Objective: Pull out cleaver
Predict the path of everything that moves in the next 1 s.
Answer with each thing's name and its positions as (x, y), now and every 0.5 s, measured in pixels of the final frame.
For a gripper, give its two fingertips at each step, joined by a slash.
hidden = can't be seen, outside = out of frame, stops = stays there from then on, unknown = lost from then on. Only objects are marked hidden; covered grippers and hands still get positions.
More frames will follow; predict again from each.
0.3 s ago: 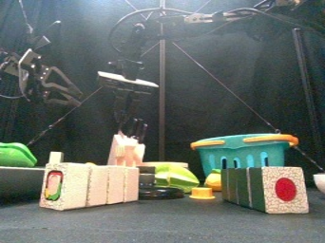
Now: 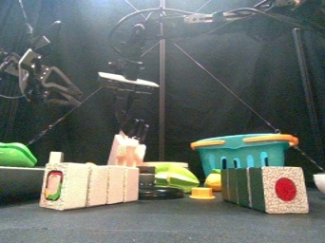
toy cleaver with black handle: (121, 134) (122, 127) (125, 119)
right gripper: (119, 125)/(124, 125) (118, 116)/(123, 117) (122, 108)/(127, 108)

